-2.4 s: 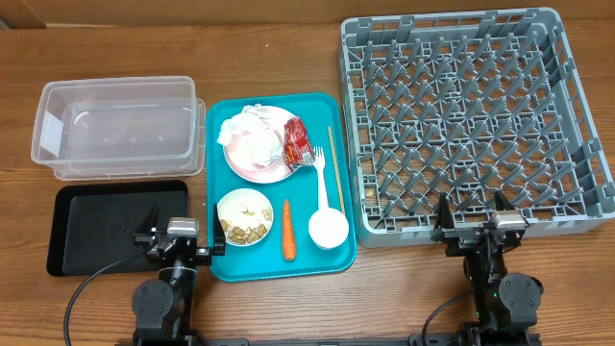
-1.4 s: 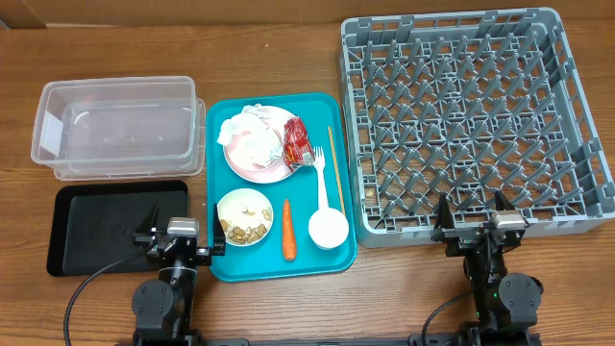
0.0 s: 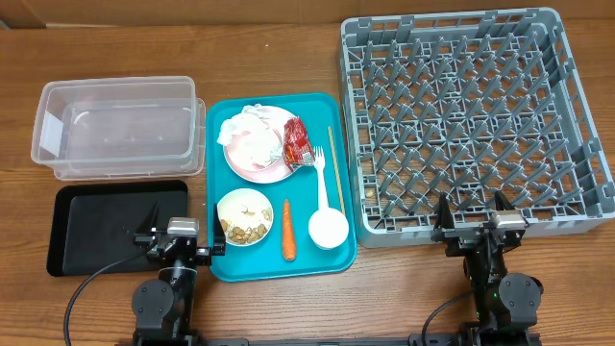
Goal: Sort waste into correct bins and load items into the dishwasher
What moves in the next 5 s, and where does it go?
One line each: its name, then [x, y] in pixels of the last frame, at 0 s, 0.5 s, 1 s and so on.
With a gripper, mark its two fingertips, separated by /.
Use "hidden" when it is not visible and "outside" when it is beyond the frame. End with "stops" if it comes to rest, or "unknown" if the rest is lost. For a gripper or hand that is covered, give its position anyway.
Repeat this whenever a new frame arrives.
robot's left gripper: [159, 203]/[213, 205] [159, 203]/[213, 205] [159, 203]/[213, 205] [159, 203]/[213, 205] [159, 203]/[213, 205] [159, 203]/[213, 205] [159, 203]/[213, 205] [159, 203]/[213, 205] [162, 200]/[216, 204] [160, 192]/[220, 205] [178, 138]/[234, 149]

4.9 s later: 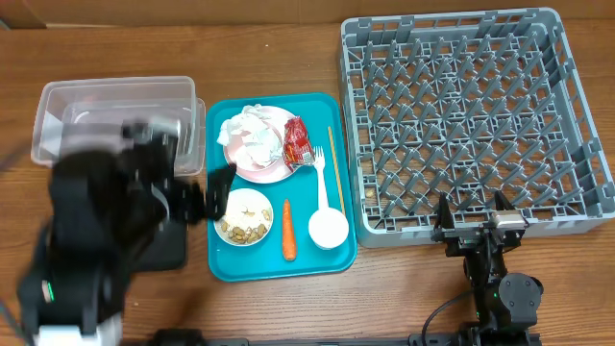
robot's left gripper: [176, 152]/[232, 166] [206, 116]/[251, 119] [210, 126]/[245, 124] [218, 127]/[253, 128] [221, 134]/[251, 135] [218, 130]/[248, 131] [226, 130]/[237, 130] [222, 130]/[241, 130] stops

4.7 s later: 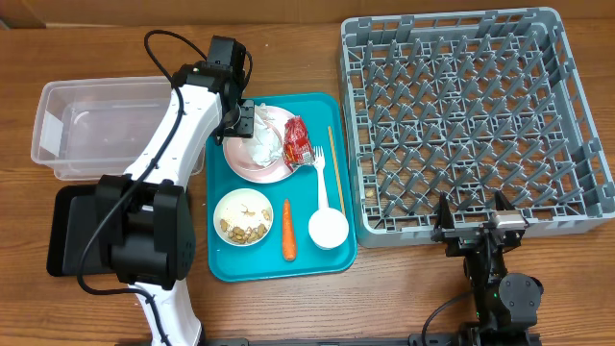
large crumpled white napkin: [244, 127] [244, 127] [250, 123] [206, 117] [161, 111] [121, 110] [97, 126] [90, 134] stops
robot's left gripper: [220, 129]/[244, 129] [221, 130]/[243, 130] [231, 136]/[235, 136] [228, 107]/[229, 107] [195, 101]/[195, 101] [93, 127]/[93, 127] [81, 144]/[81, 144] [67, 137]/[71, 134] [79, 128]/[94, 115] [158, 106]/[201, 86] [250, 123]/[289, 121]

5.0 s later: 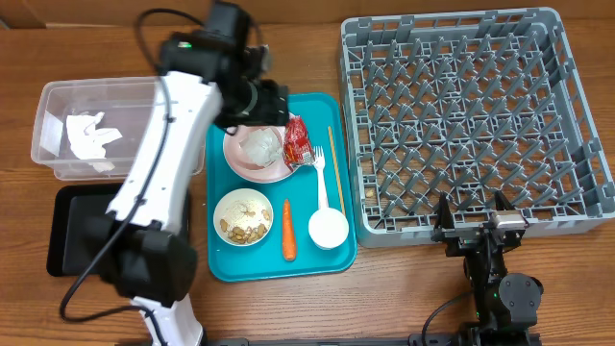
small pink bowl: [256, 144] [256, 144] [256, 144] [256, 144] [256, 144] [256, 144] [256, 144] [253, 143] [247, 140] [242, 138] [240, 143]
robot's left gripper: [250, 123]/[289, 121] [271, 147]/[297, 146] [265, 149]/[289, 148] [265, 147]/[287, 146] [264, 149]/[286, 149] [264, 150]/[285, 149] [262, 149]/[284, 149] [266, 156]/[278, 155] [267, 145]/[269, 145] [266, 131]/[266, 131] [265, 148]/[265, 148]

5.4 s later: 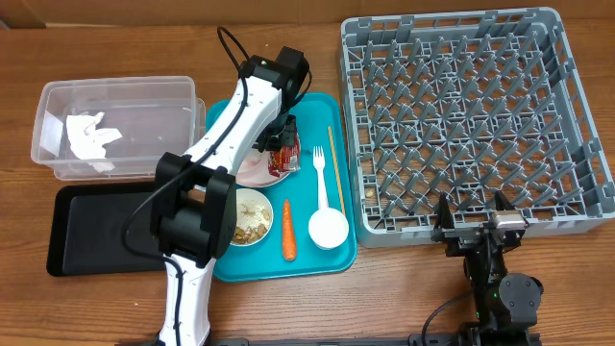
small crumpled white napkin: [258, 145] [258, 145] [241, 111] [150, 100] [136, 115] [146, 135] [150, 143] stops
robot's left gripper: [261, 147]/[265, 148] [261, 149]/[262, 149] [249, 108]/[249, 108] [150, 93]/[150, 93] [139, 120]/[139, 120] [124, 126]/[143, 117] [134, 110]/[146, 104] [215, 98]/[253, 91] [271, 108]/[310, 108] [278, 115]/[310, 116] [275, 118]/[306, 118]

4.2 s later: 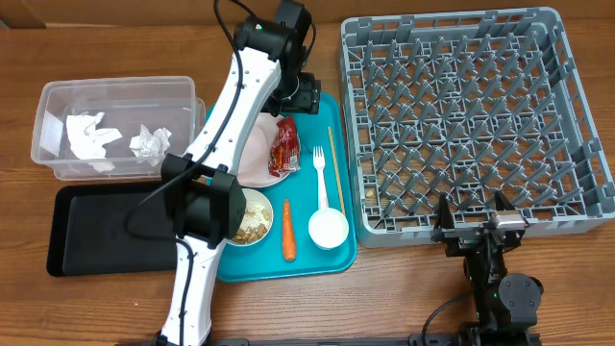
red snack wrapper: [284, 147] [284, 147] [284, 147] [284, 147] [285, 148] [287, 148] [290, 142] [287, 130] [204, 106] [135, 111] [123, 125]
robot's left gripper: [277, 110]/[311, 110] [274, 117]/[307, 117] [277, 118]/[307, 118] [276, 126]/[306, 126] [276, 130]/[303, 129] [284, 133]/[294, 132] [283, 124]/[289, 124] [283, 115]/[283, 115] [191, 81]/[191, 81] [111, 95]/[111, 95] [107, 114]/[107, 114]

